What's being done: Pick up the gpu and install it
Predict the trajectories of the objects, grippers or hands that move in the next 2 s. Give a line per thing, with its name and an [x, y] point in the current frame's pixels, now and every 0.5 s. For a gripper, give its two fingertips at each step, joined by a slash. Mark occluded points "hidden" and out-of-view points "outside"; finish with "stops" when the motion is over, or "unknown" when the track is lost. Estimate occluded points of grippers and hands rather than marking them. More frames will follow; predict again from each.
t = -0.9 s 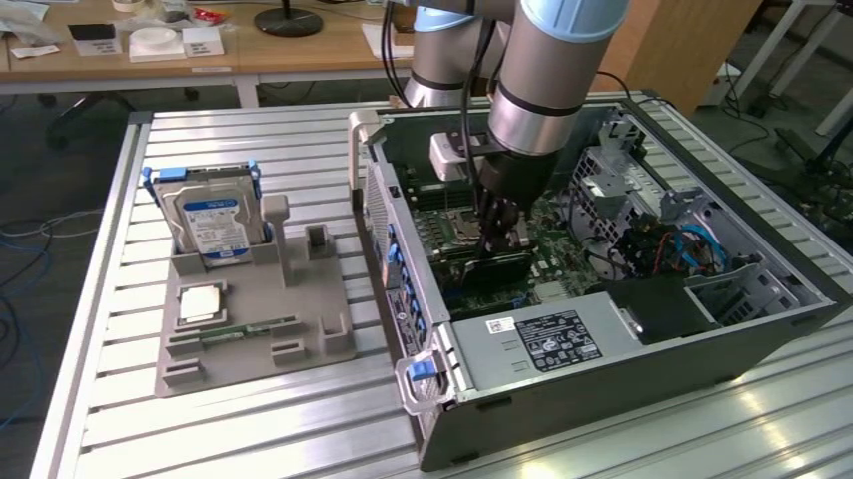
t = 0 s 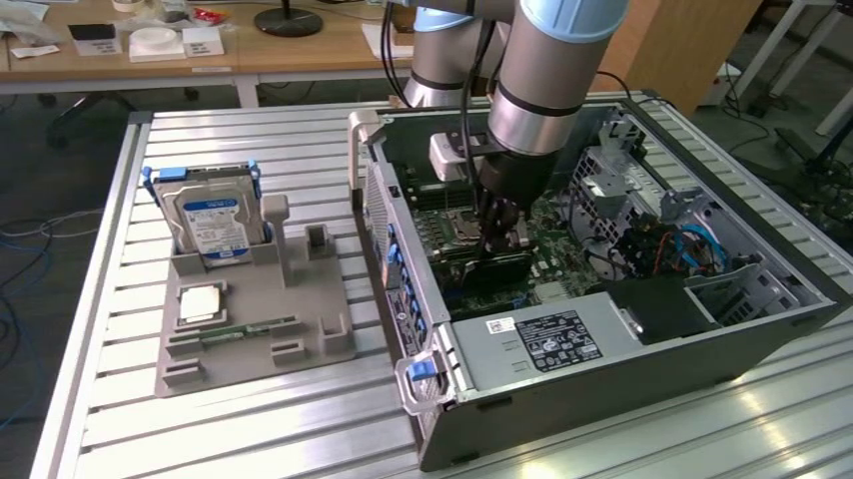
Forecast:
gripper: [483, 256]/[483, 256] [483, 255]/[483, 256] [485, 249]/[485, 250] [487, 241]/[487, 241] [490, 231]/[490, 231]

